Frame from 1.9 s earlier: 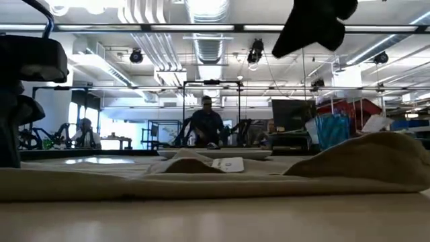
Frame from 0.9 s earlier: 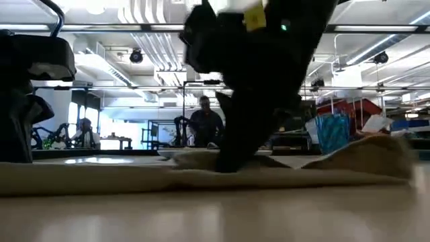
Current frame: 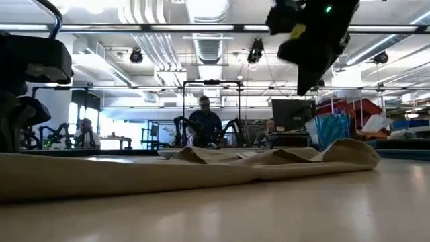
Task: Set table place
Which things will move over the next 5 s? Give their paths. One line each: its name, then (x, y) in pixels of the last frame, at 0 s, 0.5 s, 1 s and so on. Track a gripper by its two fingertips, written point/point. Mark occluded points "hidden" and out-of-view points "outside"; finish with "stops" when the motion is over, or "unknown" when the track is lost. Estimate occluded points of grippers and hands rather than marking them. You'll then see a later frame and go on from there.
beige cloth napkin: (175, 173) (175, 179) (175, 179) (181, 176) (187, 172) (188, 168) (173, 168) (169, 175) stops
left gripper: (12, 160)/(3, 159) (0, 141)/(0, 138) (0, 168)/(0, 165) (0, 167)/(0, 164) (0, 166)/(0, 164) (0, 165)/(0, 163) (0, 165)/(0, 163) outside outside outside outside
right gripper: (298, 95)/(303, 95) (315, 85)/(321, 85) (313, 85)/(320, 85) (255, 109)/(262, 110) (197, 134)/(204, 135) (165, 156)/(173, 157) (239, 155)/(249, 156) (260, 118)/(268, 119) (223, 122)/(232, 124) (240, 132)/(248, 133) (234, 128)/(240, 129)

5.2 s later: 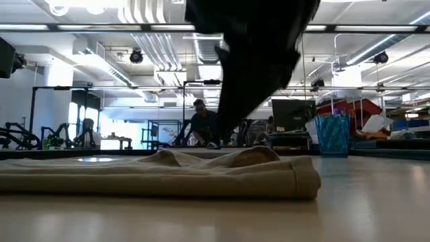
beige cloth napkin: (165, 175) (165, 174) (153, 173) (155, 173) (198, 183) (202, 183) (202, 183) (202, 183) (213, 191) stops
left gripper: outside (0, 158)/(0, 157) (0, 158)/(0, 157) (0, 158)/(0, 157) (0, 158)/(0, 157) (0, 155)/(0, 153) (12, 160)/(7, 159) (24, 165)/(13, 165) (27, 174)/(18, 175) (0, 128)/(0, 124) outside
right gripper: (220, 141)/(226, 142) (236, 151)/(251, 151) (261, 109)/(265, 110) (229, 153)/(236, 155) (374, 171)/(387, 174) (261, 104)/(266, 106) (256, 115)/(263, 117) (251, 126)/(260, 128) (379, 199)/(396, 202) outside outside

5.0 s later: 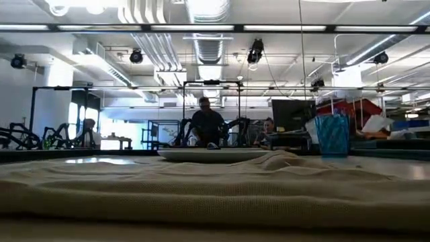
beige cloth napkin: (215, 192) (215, 192) (215, 192) (215, 198) (217, 152) (216, 126) (215, 123) (214, 136) (210, 148) (210, 157) (214, 165)
left gripper: outside outside outside outside outside outside (0, 82)/(0, 75) (11, 112)/(13, 104) (25, 125)/(28, 118) (30, 132)/(38, 124) (22, 131)/(39, 120)
right gripper: outside outside outside outside outside outside (396, 71)/(393, 64) (348, 95)/(345, 89) (342, 121)/(338, 115) (339, 134)/(338, 130) (343, 129)/(350, 130)

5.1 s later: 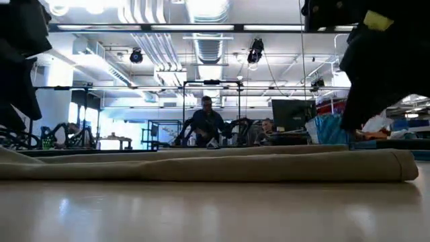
beige cloth napkin: (215, 166) (215, 166) (239, 175) (239, 175) (239, 175) (239, 175) (239, 175) stops
left gripper: (20, 130)/(40, 119) (8, 161)/(24, 153) (12, 162)/(25, 155) (16, 107)/(27, 103) outside outside (0, 166)/(5, 163) (0, 168)/(13, 162) (0, 169)/(23, 161) (11, 161)/(35, 143) (16, 160)/(44, 143)
right gripper: (344, 128)/(352, 130) (374, 162)/(383, 161) (429, 178)/(429, 178) (262, 68)/(269, 72) (164, 99)/(172, 103) (152, 114)/(159, 118) (166, 116)/(170, 119) (158, 119)/(175, 118) (145, 123)/(179, 116) (116, 143)/(158, 136) (93, 147)/(146, 138)

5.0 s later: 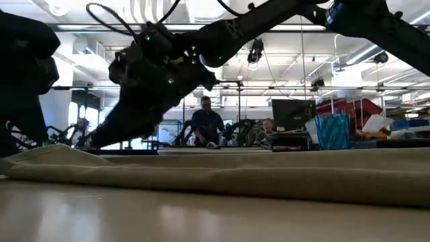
beige cloth napkin: (235, 174) (235, 174) (235, 174) (235, 174) (236, 175) (241, 177) (249, 176) (252, 176) (254, 176) stops
left gripper: (16, 160)/(44, 143) (27, 155)/(53, 140) (26, 155)/(51, 141) (20, 156)/(44, 143) (4, 161)/(29, 150) (25, 159)/(52, 145) (34, 154)/(49, 140) (12, 162)/(30, 148) (23, 164)/(47, 151) (33, 165)/(63, 155) (49, 150)/(72, 143)
right gripper: (93, 147)/(146, 138) (94, 159)/(149, 155) (95, 160)/(150, 156) (100, 163)/(152, 157) (99, 164)/(151, 157) (102, 162)/(152, 156) (107, 161)/(153, 155) (110, 161)/(154, 155) (110, 161)/(154, 155) (111, 161)/(154, 155) (112, 155)/(142, 152)

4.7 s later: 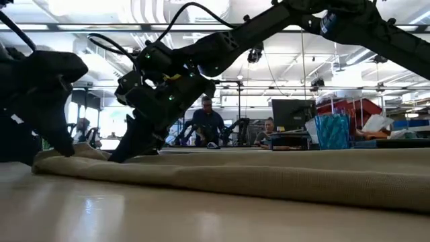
beige cloth napkin: (255, 176) (257, 174) (242, 170) (185, 146) (129, 122) (119, 126) (124, 132) (140, 135) (154, 143) (166, 152) (179, 161)
left gripper: (38, 166)/(70, 156) (57, 139)/(73, 135) (64, 92)/(69, 90) (73, 59)/(78, 57) (82, 27)/(87, 25) (94, 47)/(99, 44) (108, 70)/(114, 66) (120, 72)/(127, 68) (126, 77)/(133, 73) (130, 84)/(137, 80) (134, 91)/(142, 87)
right gripper: (111, 161)/(154, 155) (113, 151)/(134, 149) (110, 118)/(117, 120) (120, 83)/(126, 85) (129, 48)/(136, 50) (139, 68)/(146, 70) (154, 92)/(162, 94) (173, 100)/(181, 102) (189, 97)/(197, 99) (205, 93)/(212, 94) (221, 88)/(226, 89)

